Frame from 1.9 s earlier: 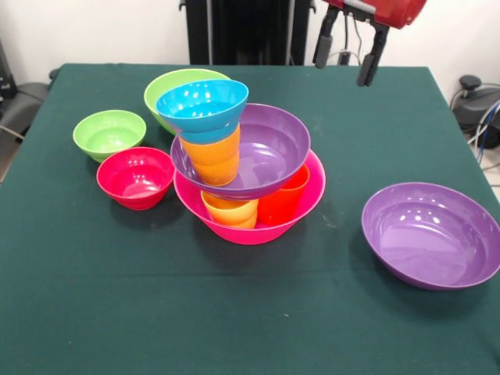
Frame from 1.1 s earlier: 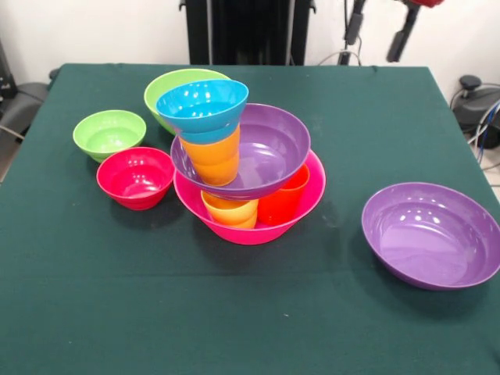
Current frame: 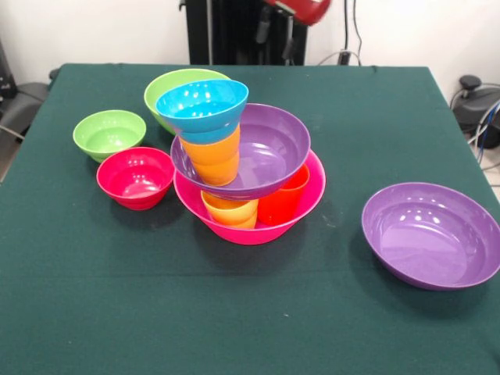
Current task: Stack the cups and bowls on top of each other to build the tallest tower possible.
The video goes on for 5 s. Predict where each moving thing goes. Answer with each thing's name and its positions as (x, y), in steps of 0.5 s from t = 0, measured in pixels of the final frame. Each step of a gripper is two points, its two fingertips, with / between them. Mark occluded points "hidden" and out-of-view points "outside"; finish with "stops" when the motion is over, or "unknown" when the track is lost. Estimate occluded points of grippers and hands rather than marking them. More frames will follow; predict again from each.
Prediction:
large green bowl: (190, 102) (190, 102) (190, 102) (190, 102) (190, 102) (190, 102) (190, 102) (190, 102) (175, 98) (168, 96) (168, 89)
gripper: (285, 63)/(264, 50) (257, 59)/(235, 47) (251, 65)/(228, 55) (249, 85)/(225, 77) (250, 101)/(227, 95) (250, 109)/(227, 103) (239, 110)/(217, 105) (223, 105)/(207, 101) (209, 103)/(209, 103) stops

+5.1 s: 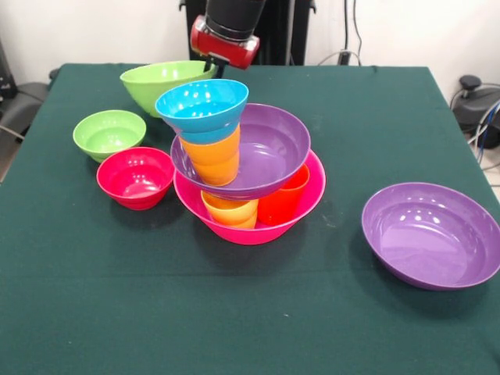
large green bowl: (168, 87) (171, 76) (179, 58) (182, 30) (177, 7) (175, 9) (176, 19) (187, 42) (201, 64) (208, 66) (207, 67)
gripper: (211, 92)/(211, 92) (218, 77)/(218, 77) (226, 57)/(226, 57) (224, 23)/(224, 23) (225, 22)/(225, 22) (232, 31)/(232, 31) (241, 40)/(241, 40) (253, 67)/(253, 67) (266, 85)/(266, 85) (268, 86)/(268, 86) (264, 87)/(264, 87)

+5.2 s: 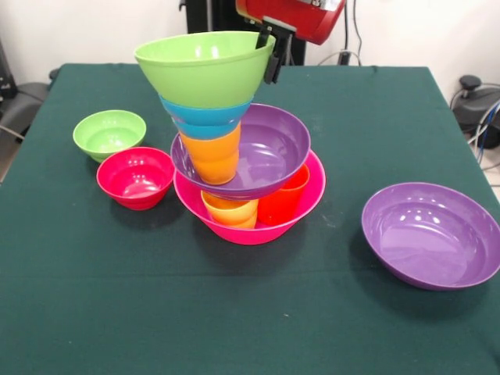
large green bowl: (205, 68) (199, 71) (191, 72) (188, 73) (189, 73) (189, 73) (186, 74) (181, 75) (178, 76) stops
small blue bowl: (206, 106) (201, 109) (196, 111) (194, 112) (195, 113) (195, 113) (192, 114) (189, 115) (186, 116) (185, 120) (184, 121)
orange cup: (212, 152) (210, 154) (206, 155) (204, 156) (205, 156) (205, 156) (203, 157) (200, 157) (197, 159) stops
wide purple bowl: (241, 152) (239, 152) (236, 152) (234, 153) (234, 153) (234, 153) (232, 154) (230, 155) (227, 157) (227, 160) (226, 161)
gripper: (265, 87)/(265, 87) (262, 88)/(262, 88) (278, 103)/(244, 90) (278, 111)/(244, 98) (279, 113)/(245, 101) (280, 113)/(246, 101) (276, 113)/(242, 101) (272, 113)/(238, 100) (271, 110)/(237, 97) (270, 99)/(234, 85) (272, 98)/(236, 85)

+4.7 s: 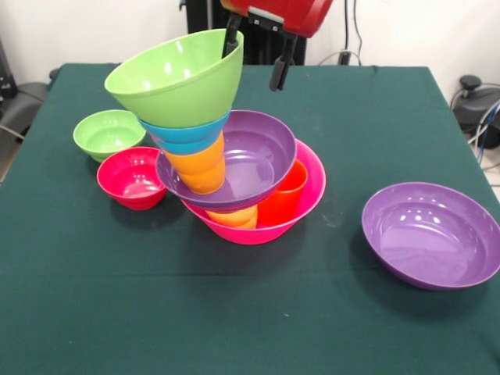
large green bowl: (177, 79) (175, 80) (187, 80) (190, 81) (181, 84) (178, 89) (182, 90) (185, 90) (187, 90) (190, 91) (192, 90)
small blue bowl: (185, 121) (184, 122) (193, 123) (195, 123) (188, 125) (187, 130) (190, 132) (193, 132) stops
orange cup: (197, 162) (196, 163) (201, 163) (202, 164) (198, 166) (198, 170) (200, 171) stops
gripper: (270, 95)/(235, 82) (263, 97)/(239, 89) (254, 94)/(254, 94) (257, 95)/(257, 95) (247, 99)/(247, 99) (245, 102)/(245, 102) (250, 102)/(250, 102) (255, 100)/(255, 100) (256, 100)/(256, 100) (259, 101)/(259, 101) (261, 100)/(261, 100)

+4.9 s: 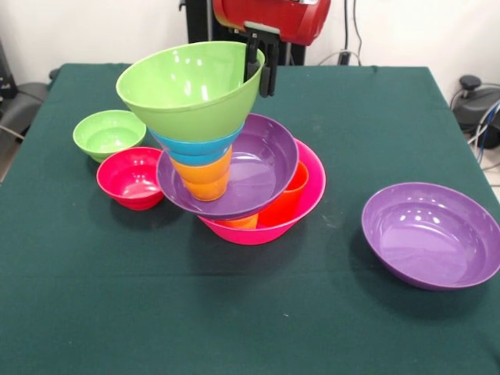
large green bowl: (191, 91) (194, 89) (205, 85) (241, 82) (279, 91) (273, 101) (270, 100) (269, 88) (278, 71) (297, 56) (320, 50)
small blue bowl: (197, 132) (199, 130) (208, 126) (229, 129) (242, 141) (227, 120) (224, 120) (225, 128) stops
orange cup: (202, 171) (203, 170) (208, 168) (209, 165) (200, 165) (181, 138) (179, 138) (180, 150) (181, 157) stops
wide purple bowl: (227, 166) (227, 166) (227, 166) (225, 165) (220, 163) (205, 153) (203, 153) (202, 156) stops
gripper: (260, 101)/(260, 101) (263, 99)/(263, 99) (269, 95)/(269, 95) (311, 84)/(311, 84) (341, 100)/(341, 100) (330, 110)/(330, 110) (326, 109)/(326, 109) (323, 98)/(323, 98) (343, 69)/(343, 69) (364, 55)/(364, 55) (379, 50)/(379, 50)

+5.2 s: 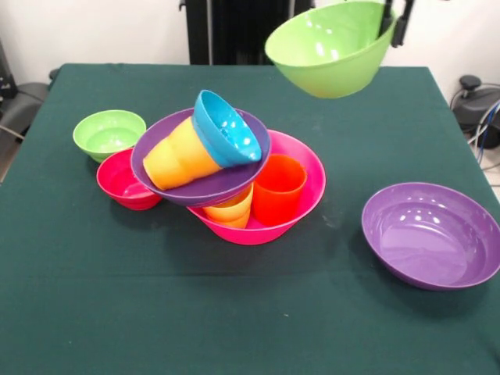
large green bowl: (332, 48) (382, 76) (414, 129) (386, 123) (387, 130) stops
gripper: (405, 55)/(405, 55) (444, 88)/(442, 87) (438, 108)/(409, 100) (400, 111)/(373, 100) (376, 94)/(348, 82) (339, 91)/(310, 77) (307, 99)/(278, 84) (302, 131)/(273, 117) (298, 153)/(270, 139) (290, 161)/(261, 147) (290, 164)/(260, 151)

